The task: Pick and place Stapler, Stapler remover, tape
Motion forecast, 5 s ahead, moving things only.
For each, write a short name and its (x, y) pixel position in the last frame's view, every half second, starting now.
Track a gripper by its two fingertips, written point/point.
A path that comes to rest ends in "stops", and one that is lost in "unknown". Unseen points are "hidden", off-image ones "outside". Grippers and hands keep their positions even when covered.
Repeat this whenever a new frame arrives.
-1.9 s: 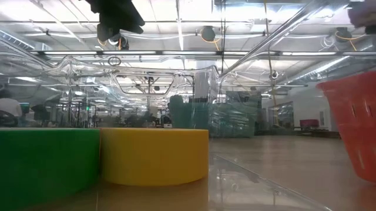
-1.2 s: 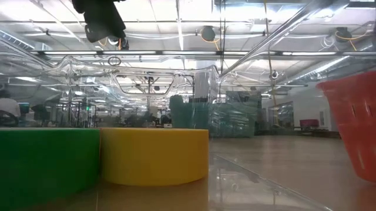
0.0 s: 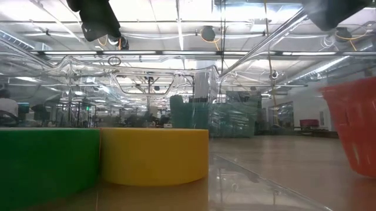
robot's left gripper: (119, 36)/(118, 28) (119, 36)/(118, 29) (118, 36)/(117, 29) (119, 36)/(118, 29) (135, 21)/(135, 13) (149, 19)/(150, 11) (158, 52)/(162, 47) (172, 96)/(185, 90) (172, 117)/(187, 114) (167, 129)/(182, 127) (168, 131)/(170, 131)
robot's right gripper: outside outside outside outside outside outside (230, 21)/(230, 21) (256, 45)/(260, 49) (250, 37)/(254, 43) (252, 46)/(257, 51) (248, 41)/(252, 47)

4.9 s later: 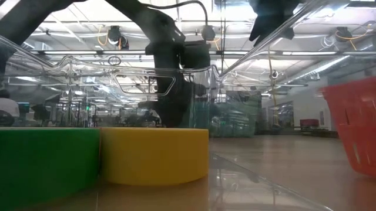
robot's left gripper: (169, 134)/(173, 133) (177, 76)/(179, 75) outside outside outside outside outside outside (156, 3)/outside (133, 9)/outside (108, 4)/outside
robot's right gripper: (250, 43)/(254, 48) (234, 17)/(237, 27) outside outside outside outside outside outside outside outside outside

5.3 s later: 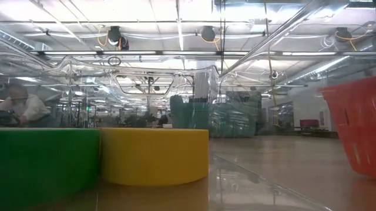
blue tape roll: hidden hidden (274, 12) (210, 93) (132, 186) (132, 186) (132, 186) (125, 186) (114, 186) (111, 186) (109, 186)
clear plastic bin: (150, 114) (150, 114) (150, 114) (150, 114) (150, 114) (150, 114) (150, 114) (145, 114) (138, 114) stops
yellow tape roll: (154, 156) (154, 156) (157, 156) (160, 155) (160, 155) (160, 155) (160, 155) (154, 155) (145, 155) stops
green tape roll: (32, 166) (32, 166) (36, 166) (42, 166) (42, 166) (42, 166) (42, 166) (42, 166) hidden hidden hidden
robot's left gripper: outside outside outside outside outside outside outside outside outside outside (24, 86)/(24, 85)
robot's right gripper: outside outside outside outside/(231, 27) outside outside (187, 32)/(187, 32) (199, 107)/(199, 107) (211, 102)/(211, 102) (208, 47)/(208, 47) (210, 29)/(210, 29)

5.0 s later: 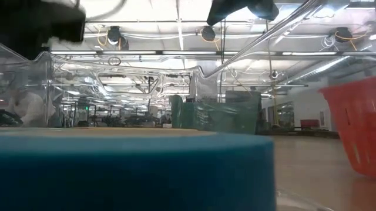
blue tape roll: (109, 186) (109, 186) (109, 186) (109, 186) (118, 185) (126, 183) stops
red plastic basket: (374, 126) (374, 126) (374, 126) (374, 126) (374, 126) (374, 126) (373, 126) (370, 126) (368, 125) (364, 125) (361, 125)
clear plastic bin: (136, 114) (136, 114) (136, 114) (136, 114) (146, 114) (154, 114) stops
yellow tape roll: (142, 155) (142, 155) (142, 155) (142, 155) (154, 155) (163, 155) stops
robot's left gripper: (24, 86)/(24, 85) (5, 97)/(5, 97) (8, 97)/(8, 97) (28, 104)/(28, 104) (61, 111)/(61, 111) (74, 109)/(74, 109) (79, 107)/(79, 107) (84, 102)/(84, 102) (82, 101)/(82, 101) (80, 101)/(80, 101) (96, 108)/(96, 108)
robot's right gripper: (210, 29)/(210, 29) (209, 29)/(209, 29) (209, 29)/(209, 29) (209, 29)/(209, 29) (210, 28)/(210, 28) (216, 33)/(216, 33) (351, 64)/(351, 64) outside outside outside outside

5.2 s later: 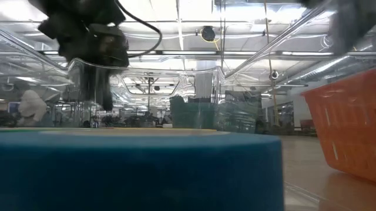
blue tape roll: (126, 183) (126, 183) (126, 183) (126, 183) (126, 183) (125, 186) (125, 188) (127, 188) (129, 188) (131, 189) (132, 189)
clear plastic bin: (155, 114) (155, 114) (155, 114) (155, 114) (155, 114) (159, 114) (164, 114) (167, 114) (170, 114) (172, 114) (173, 114)
yellow tape roll: (164, 155) (164, 155) (164, 155) (164, 155) (164, 155) (166, 156) (169, 156) (172, 156) (175, 156) (177, 156) (178, 156)
green tape roll: (44, 166) (44, 166) (44, 166) (44, 166) (44, 166) (44, 167) (46, 167) (48, 167) (50, 167) stops
robot's left gripper: (110, 109)/(110, 109) (161, 74)/(161, 74) (184, 78)/(184, 78) (183, 94)/(183, 94) (154, 83)/(154, 83) (174, 93)/(174, 93) (189, 92)/(189, 92) (196, 91)/(196, 91) (201, 87)/(201, 87) (203, 88)/(203, 88) (210, 90)/(210, 90)
robot's right gripper: (344, 63)/(344, 63) (246, 82)/(246, 82) (255, 107)/(255, 107) (262, 97)/(262, 97) (261, 91)/(261, 91) (259, 90)/(259, 90) stops

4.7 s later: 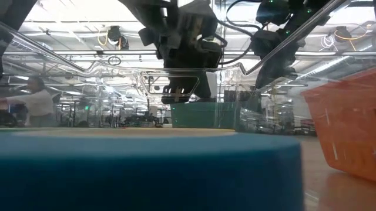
robot's left gripper: (206, 94)/(206, 94) (210, 90)/(210, 90) (222, 45)/(222, 45) (206, 26)/(206, 26) (205, 25)/(205, 25) (204, 27)/(204, 27) (204, 27)/(204, 27) (205, 26)/(205, 26) (206, 24)/(206, 24) (183, 5)/(183, 5) (131, 26)/(131, 26)
robot's right gripper: (257, 89)/(257, 89) (257, 89)/(257, 89) (242, 40)/(242, 40) outside (293, 24)/(293, 24) (309, 7)/(309, 7) (315, 42)/(315, 42) (311, 69)/(311, 70) stops

